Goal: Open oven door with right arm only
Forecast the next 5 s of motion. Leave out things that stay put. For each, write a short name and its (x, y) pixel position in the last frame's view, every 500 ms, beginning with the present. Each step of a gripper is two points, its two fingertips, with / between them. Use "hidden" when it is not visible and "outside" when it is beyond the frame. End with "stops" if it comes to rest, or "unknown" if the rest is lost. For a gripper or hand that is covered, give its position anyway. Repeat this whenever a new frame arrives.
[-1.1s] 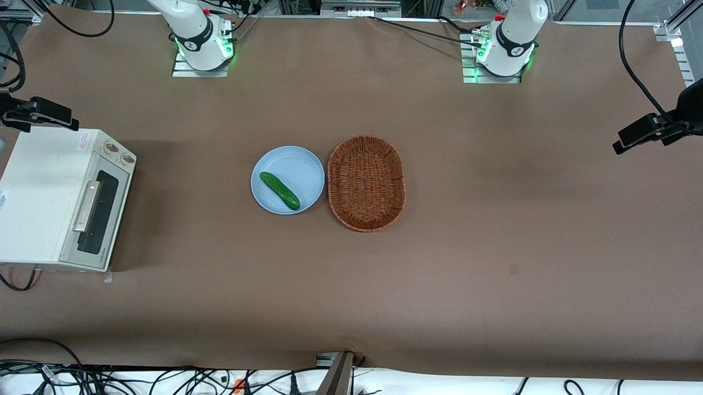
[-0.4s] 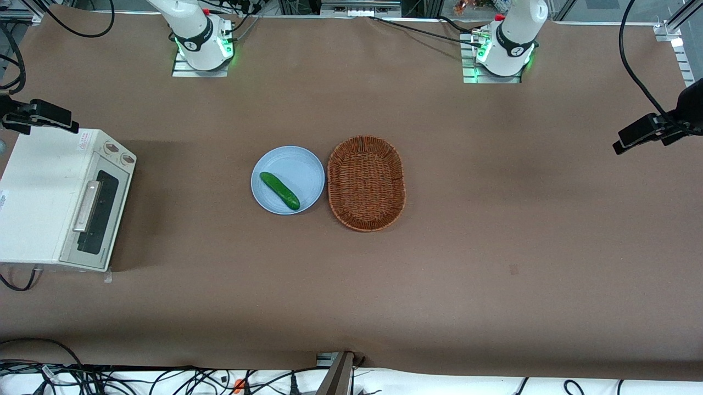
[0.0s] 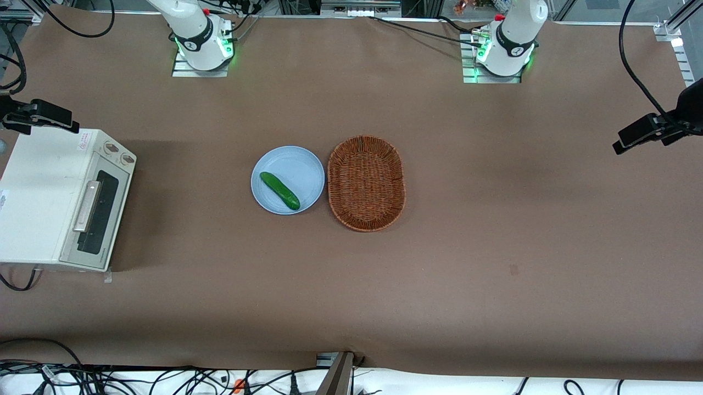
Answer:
toaster oven door: (94, 213) (94, 213) (94, 213) (94, 213) (94, 213) (94, 213) (94, 213) (94, 213) (95, 213) (100, 213) (109, 215)
gripper: (33, 130)/(76, 129) (33, 130)/(76, 129) (33, 131)/(76, 129) (47, 135)/(89, 134) (94, 149)/(117, 147) (97, 176)/(98, 176) (85, 195)/(86, 195) (86, 199)/(86, 199) (88, 200)/(88, 200) (104, 202)/(105, 202) (131, 207)/(132, 207)

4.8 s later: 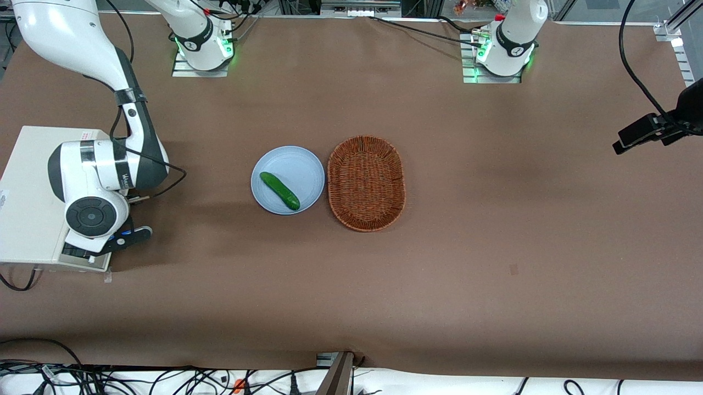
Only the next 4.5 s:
toaster oven door: (104, 214) (115, 216) (125, 217) (135, 220) stops
gripper: (117, 204)/(117, 204) (147, 210)/(147, 210) (166, 215)/(166, 215) (176, 218)/(176, 218) (178, 207)/(179, 207) (181, 199)/(181, 199) (151, 200)/(159, 201) (106, 187)/(139, 186) (70, 157)/(109, 155) (41, 119)/(83, 118)

